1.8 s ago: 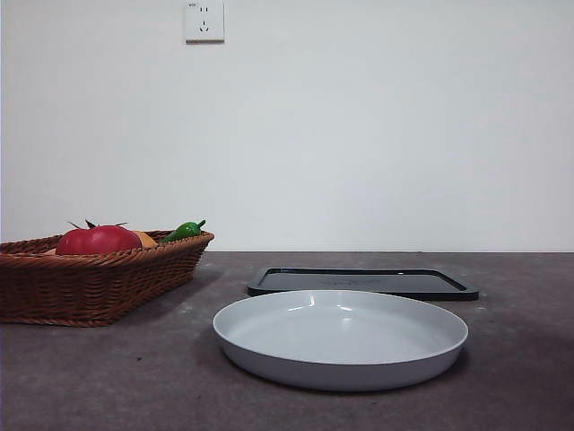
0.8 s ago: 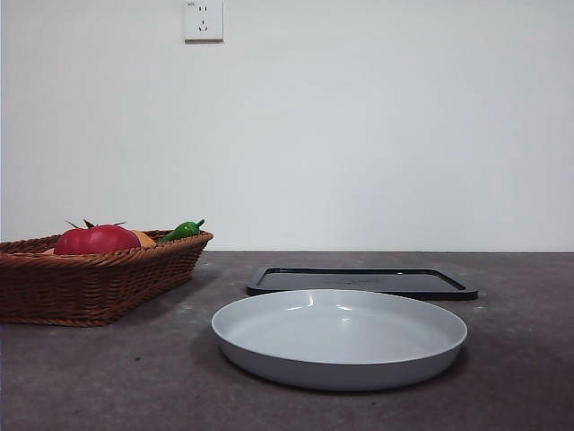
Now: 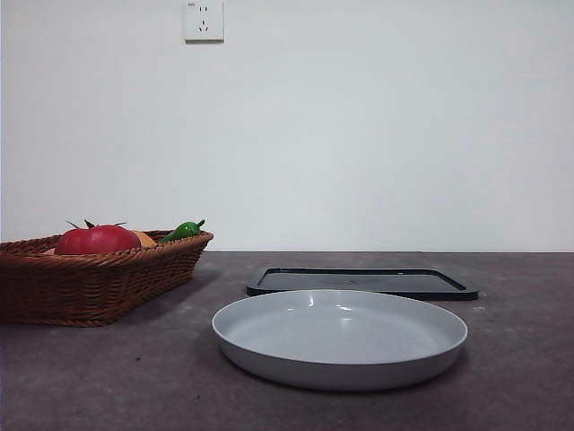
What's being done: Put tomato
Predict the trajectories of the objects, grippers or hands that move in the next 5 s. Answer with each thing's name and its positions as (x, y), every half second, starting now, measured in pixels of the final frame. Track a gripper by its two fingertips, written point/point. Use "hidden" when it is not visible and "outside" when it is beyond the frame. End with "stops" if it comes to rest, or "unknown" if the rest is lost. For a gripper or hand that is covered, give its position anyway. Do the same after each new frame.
left gripper: outside outside outside outside outside (72, 78)/(12, 106) (105, 146)/(47, 165) (123, 202)/(67, 212) (130, 233)/(71, 239) (134, 240)/(74, 245) (130, 230)/(73, 234)

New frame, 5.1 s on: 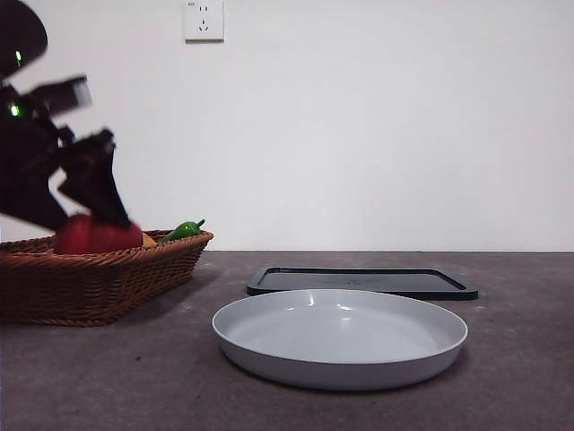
red tomato: (99, 247) (147, 167) (243, 174) (314, 220) (328, 282) (322, 297) (318, 297) (319, 298) (320, 298) (323, 297) (314, 297)
left gripper: (128, 225)/(73, 230) (173, 142)/(114, 150) (269, 143)/(208, 159) (341, 188)/(279, 203) (359, 255)/(295, 260) (359, 253)/(296, 262) (312, 159)/(255, 188) (203, 15)/(159, 73) (63, 0)/(61, 79) stops
right gripper: outside outside outside outside outside outside outside (549, 0)/(569, 11) (514, 1)/(543, 43) (396, 32)/(450, 101) (317, 154)/(384, 185)

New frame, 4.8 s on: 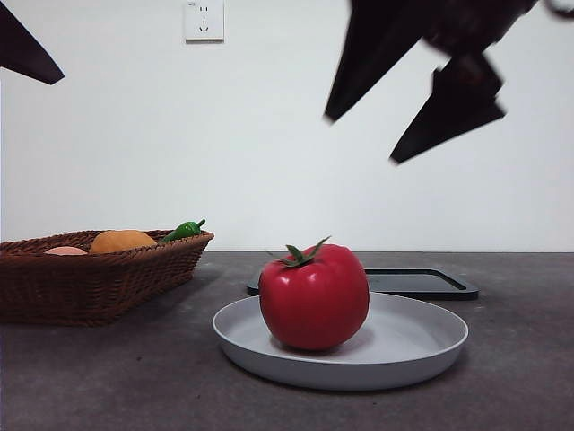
red tomato: (314, 297) (315, 297) (316, 297) (315, 243) (351, 175) (356, 213) (353, 255) stops
right gripper: (329, 119)/(394, 161) (295, 212)/(369, 226) (264, 305)/(346, 291) (273, 263)/(350, 240) (318, 185)/(383, 178) (327, 223)/(385, 216) (328, 256)/(383, 250) (333, 210)/(394, 213) (399, 21)/(467, 44) (511, 0)/(561, 5) outside

